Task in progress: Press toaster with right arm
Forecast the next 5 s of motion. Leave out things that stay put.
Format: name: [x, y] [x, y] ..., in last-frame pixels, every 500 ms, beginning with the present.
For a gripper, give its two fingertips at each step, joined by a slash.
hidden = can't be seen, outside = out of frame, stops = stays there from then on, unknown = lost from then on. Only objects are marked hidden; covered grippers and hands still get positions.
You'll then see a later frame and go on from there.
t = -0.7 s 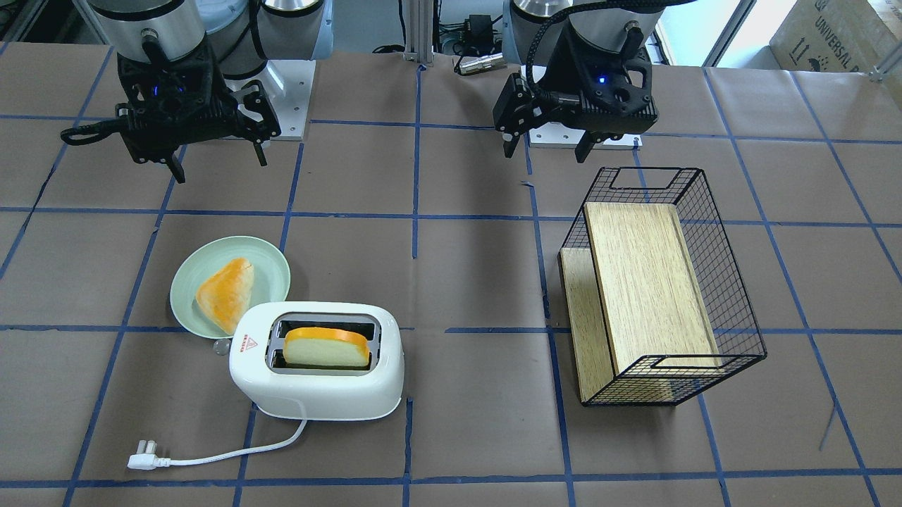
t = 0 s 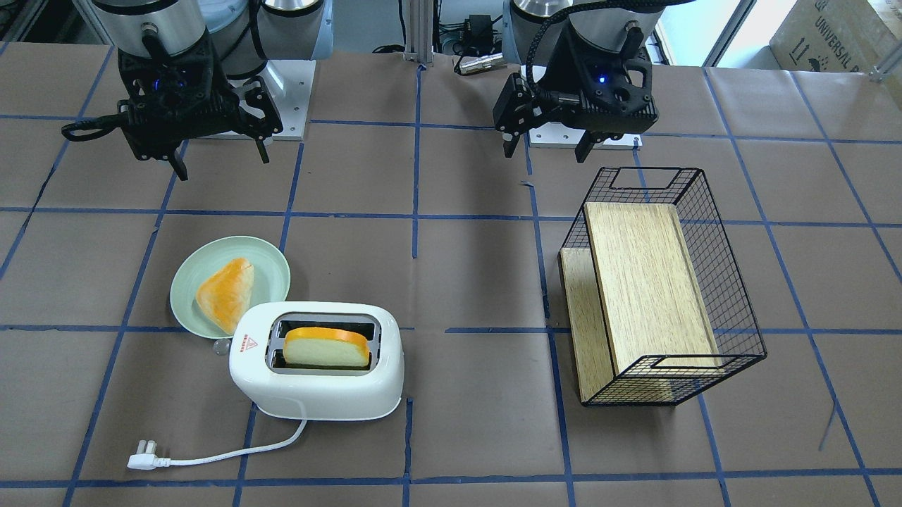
left gripper: [185, 179]/[266, 162] [182, 205]/[260, 181] [178, 231]/[254, 200] [178, 262]/[245, 227] [184, 305]/[228, 278] [195, 338]/[217, 322] [210, 351]/[219, 345] [215, 363]/[223, 359] [219, 373]/[226, 369] [221, 378]/[228, 374] [222, 382]/[229, 378]

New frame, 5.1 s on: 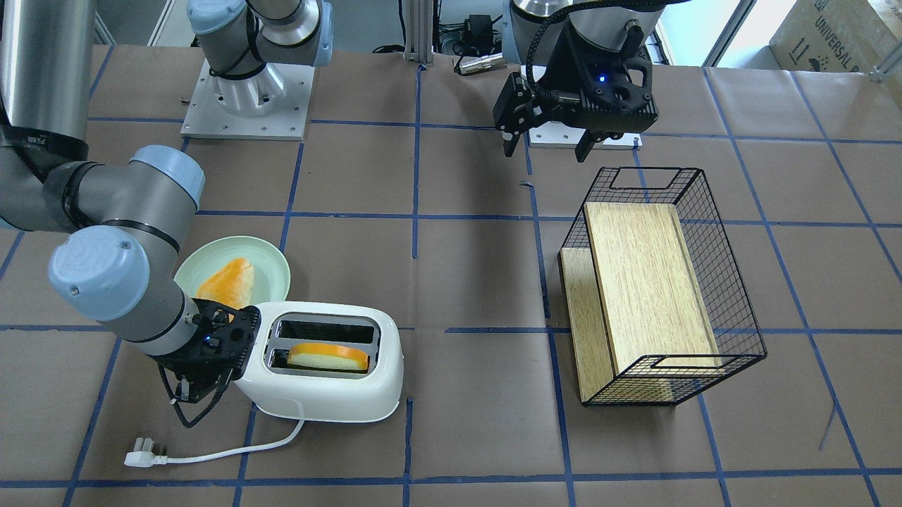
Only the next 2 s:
left gripper: [223, 383]/[230, 379] [203, 367]/[219, 350] [174, 318]/[213, 278] [159, 249]/[228, 209] [155, 209]/[235, 181]

